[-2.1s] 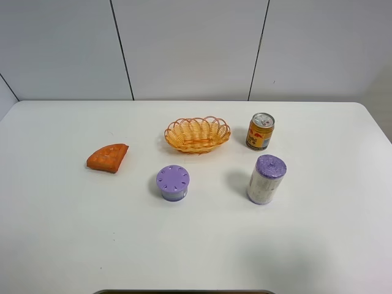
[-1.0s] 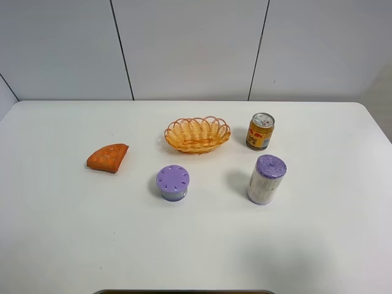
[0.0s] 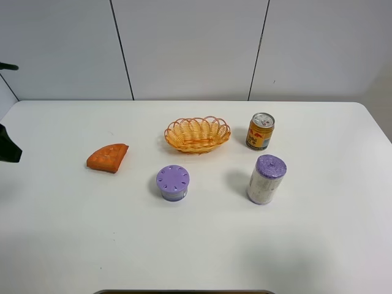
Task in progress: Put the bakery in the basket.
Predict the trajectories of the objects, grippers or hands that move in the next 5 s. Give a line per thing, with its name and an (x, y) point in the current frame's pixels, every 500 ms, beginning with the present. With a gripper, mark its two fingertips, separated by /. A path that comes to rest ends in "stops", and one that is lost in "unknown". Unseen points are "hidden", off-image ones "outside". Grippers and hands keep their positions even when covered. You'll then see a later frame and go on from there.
orange waffle wedge: (108, 158) (108, 158) (108, 158) (108, 158) (108, 158) (108, 158) (108, 158) (108, 158) (106, 161) (104, 161) (113, 141)
black robot gripper: (19, 162)/(0, 150) (63, 147)/(25, 135) (94, 147)/(57, 133) (109, 152)/(76, 140) (117, 156)/(85, 145) (120, 161)/(88, 149) (122, 168)/(90, 156) (123, 168)/(93, 156) (121, 170)/(95, 159) (120, 169)/(93, 158) (130, 149)/(103, 138)

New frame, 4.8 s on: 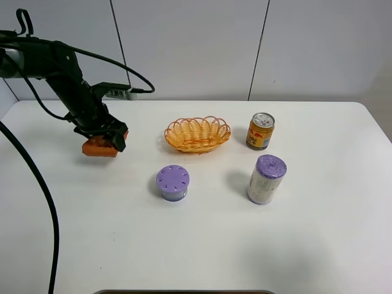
orange waffle wedge: (104, 143) (133, 135) (161, 126) (189, 117) (191, 128) (191, 134) stops
black robot gripper: (121, 152)/(93, 140) (149, 142)/(123, 132) (178, 132)/(152, 124) (206, 122)/(181, 116) (208, 129)/(180, 122) (211, 131)/(178, 122) (179, 117)/(143, 108) (123, 106)/(84, 96) (63, 118)/(15, 111) (8, 180)/(1, 170) outside

